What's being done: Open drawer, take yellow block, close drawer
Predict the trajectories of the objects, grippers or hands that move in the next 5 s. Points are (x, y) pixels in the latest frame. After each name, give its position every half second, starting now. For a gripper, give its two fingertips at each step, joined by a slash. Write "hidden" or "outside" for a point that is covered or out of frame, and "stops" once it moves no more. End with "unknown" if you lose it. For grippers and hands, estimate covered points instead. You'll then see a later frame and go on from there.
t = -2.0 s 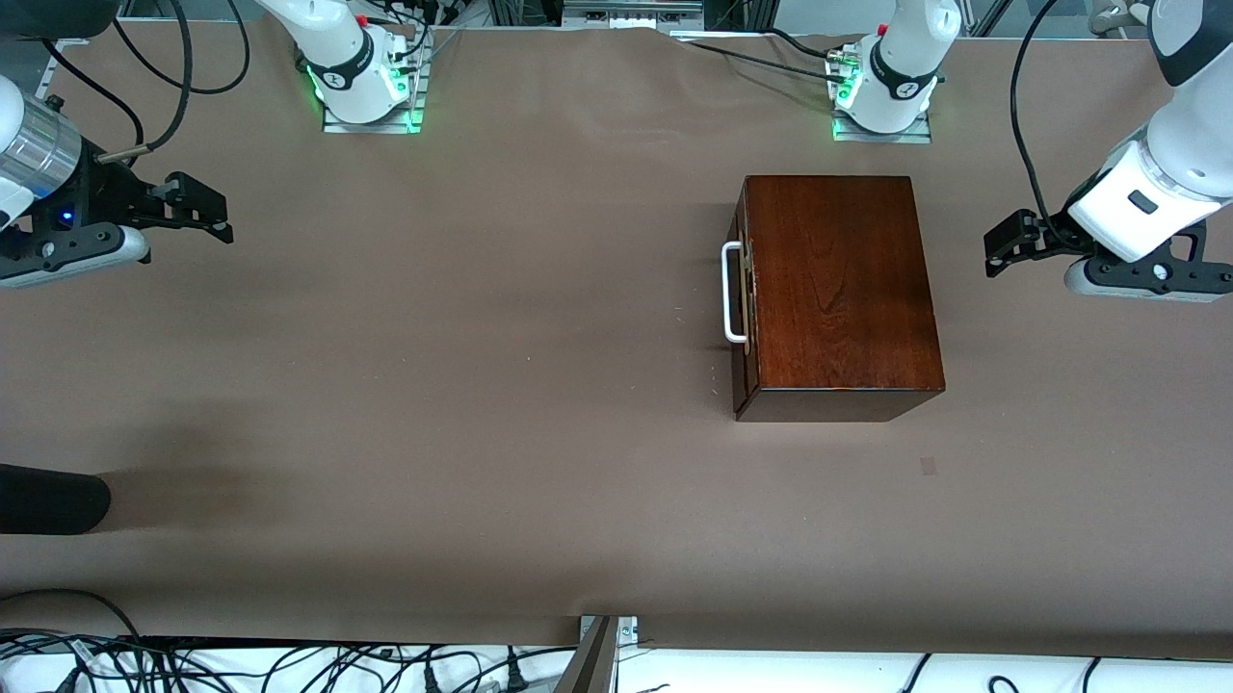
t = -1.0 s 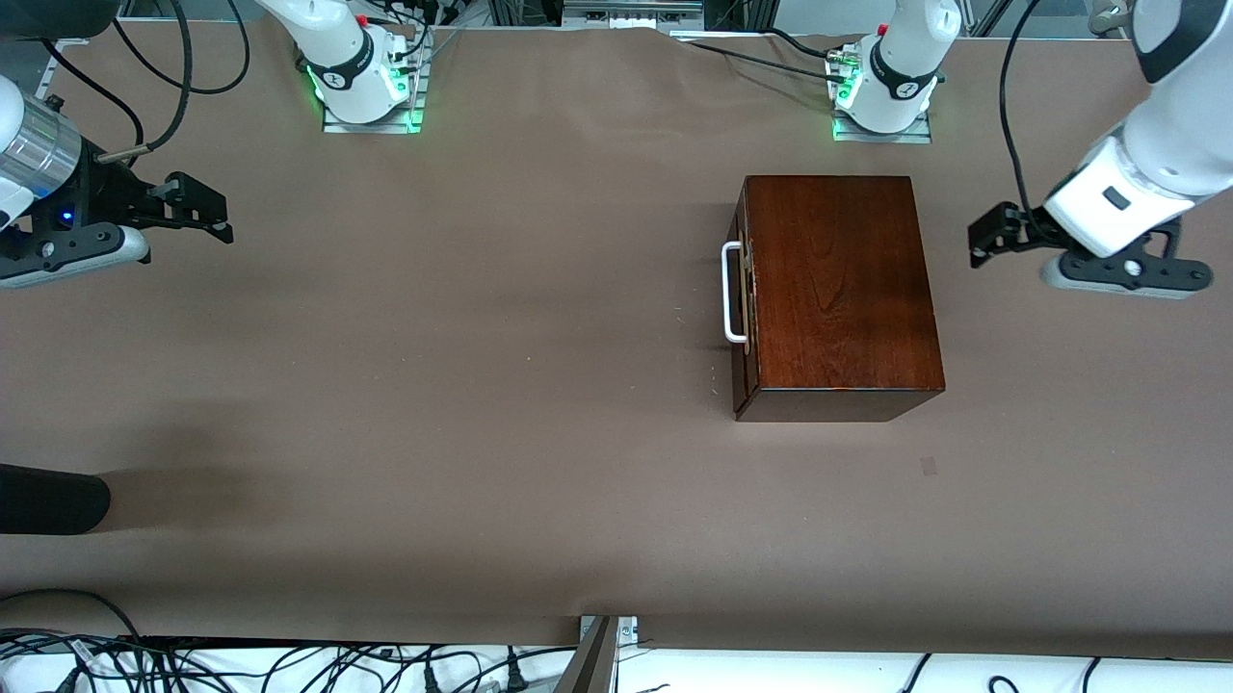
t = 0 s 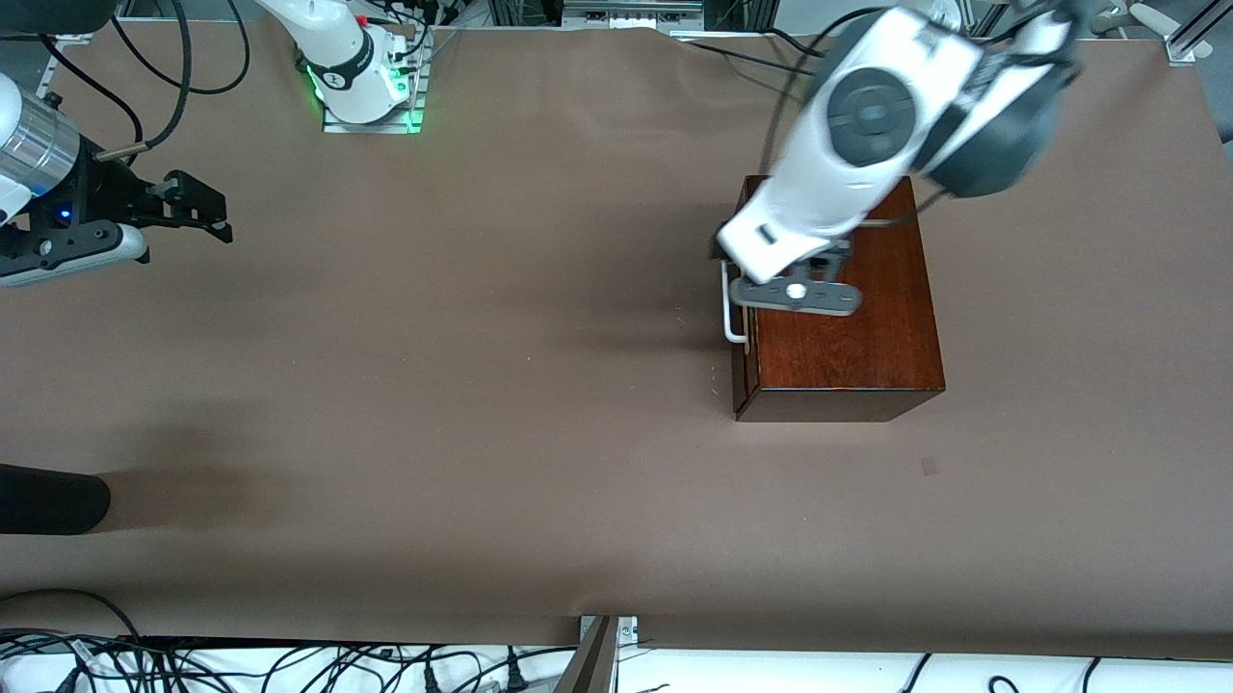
wooden drawer with white handle: (819, 296) (819, 296) (819, 296) (819, 296) (819, 296) (810, 296) (789, 296) (758, 296) (742, 296) (728, 296) (714, 296)
yellow block: hidden hidden hidden hidden hidden hidden (740, 271) (712, 271) hidden hidden hidden
robot's left gripper: (732, 261)/(800, 269) (679, 271)/(738, 268) (686, 273)/(740, 268) (683, 285)/(735, 280) (677, 288)/(727, 283) (668, 288)/(718, 284) (642, 287)/(693, 284) (609, 285)/(661, 283) (574, 282)/(627, 282) (569, 280)/(623, 281) (648, 268)/(713, 261)

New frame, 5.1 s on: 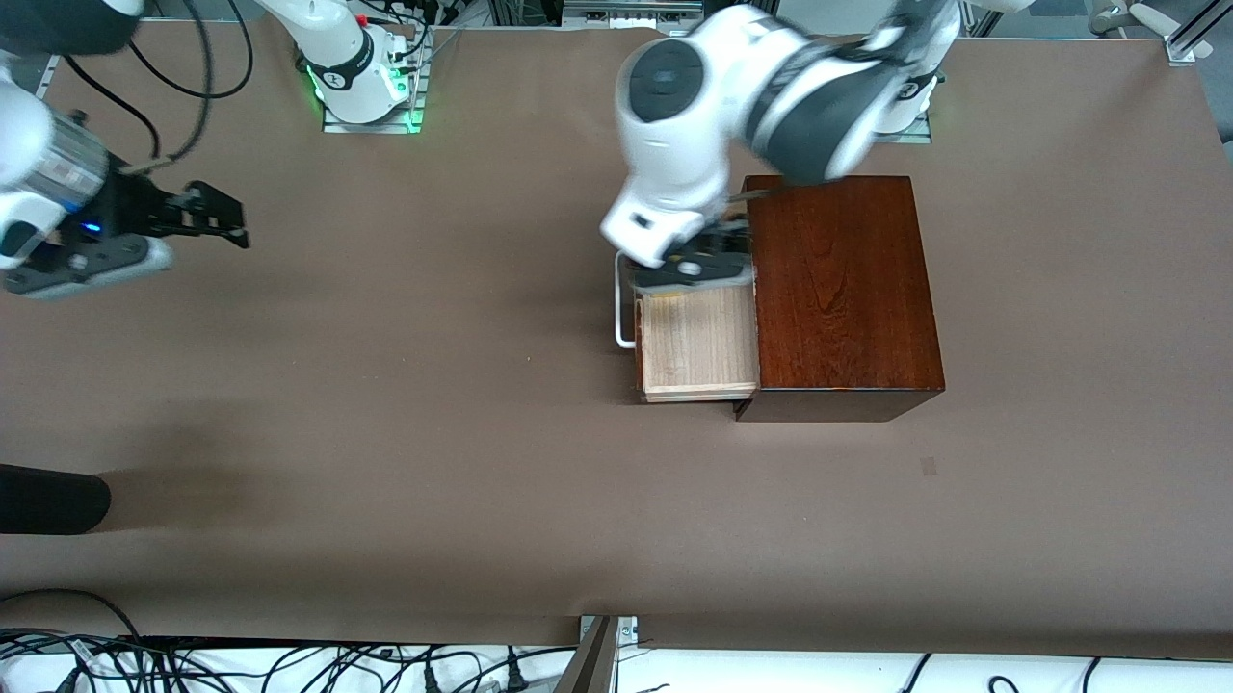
yellow block: hidden (665, 275) (665, 275) (665, 275) (665, 275) (665, 275) (665, 275) (665, 275) (665, 274) (562, 309) (378, 346)
robot's left gripper: (664, 271)/(730, 264) (822, 282)/(900, 282) (933, 262)/(1015, 270) (1013, 256)/(1091, 258) (1002, 248)/(1079, 255) (999, 249)/(1077, 257) (991, 249)/(1069, 258) (984, 249)/(1062, 259) (982, 238)/(1061, 249) (975, 246)/(1054, 259) (880, 193)/(943, 232)
robot's right gripper: (175, 263)/(248, 243) (341, 260)/(396, 214) (556, 267)/(584, 210) (657, 276)/(667, 224) (671, 297)/(672, 245) (668, 302)/(666, 251) (666, 304)/(664, 254) (666, 298)/(665, 269) (670, 296)/(669, 266) (578, 320)/(587, 284) (321, 371)/(354, 335)

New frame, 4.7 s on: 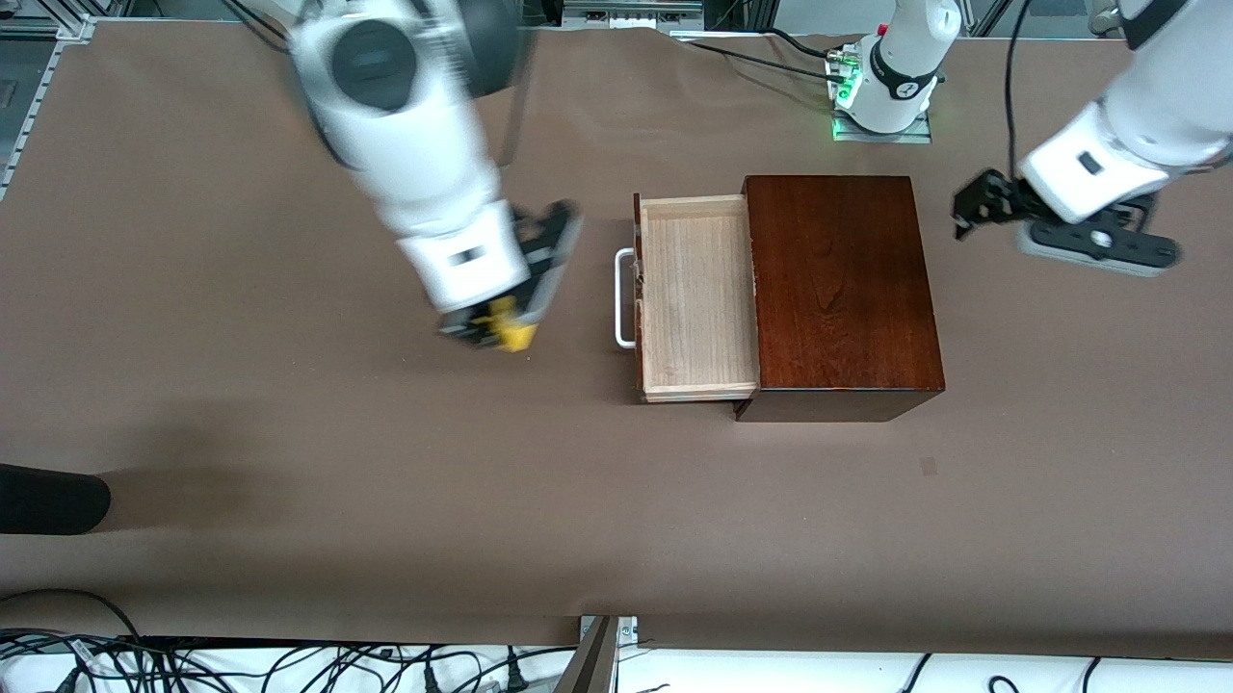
wooden drawer with white handle: (713, 296) (713, 296) (713, 296) (713, 296) (713, 296) (721, 296) (757, 296) (792, 296) (809, 296) (815, 296) (819, 296)
yellow block: (511, 327) (306, 356) (299, 352) (328, 340) (343, 332) (351, 328) stops
robot's left gripper: (960, 231)/(1037, 247) (828, 182)/(880, 231) (649, 170)/(677, 230) (577, 222)/(583, 273) (608, 258)/(598, 306) (636, 259)/(628, 308) (672, 261)/(666, 311) (707, 264)/(705, 316) (733, 267)/(735, 320) (742, 267)/(745, 320) (744, 266)/(748, 319)
robot's right gripper: (491, 342)/(509, 305) (273, 371)/(309, 339) (263, 359)/(298, 340) (308, 341)/(340, 331) (329, 325)/(358, 319) (339, 331)/(367, 326) (308, 343)/(357, 335) (217, 297)/(283, 286) (151, 252)/(228, 238) (161, 262)/(237, 247) (141, 256)/(220, 242)

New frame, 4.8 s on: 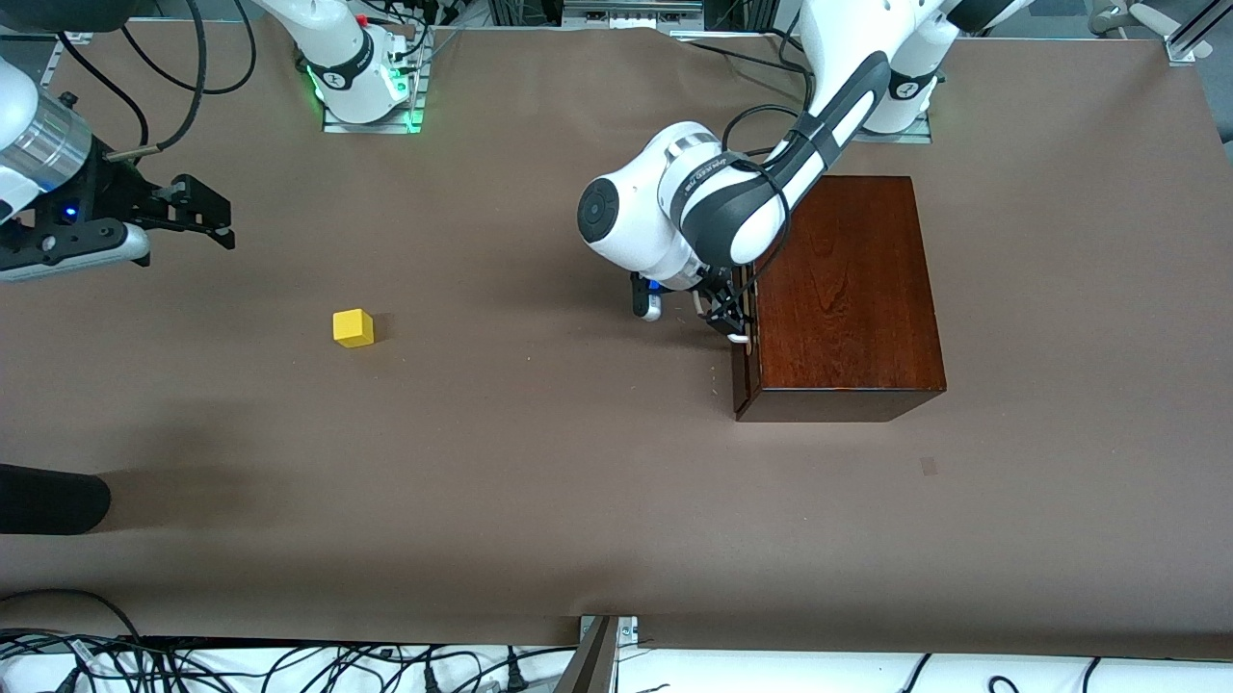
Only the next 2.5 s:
robot's left gripper: (744, 266)/(748, 319) (736, 264)/(743, 320) (824, 246)/(859, 308) (974, 267)/(1047, 316) (1027, 244)/(1110, 258) (1032, 239)/(1114, 248)

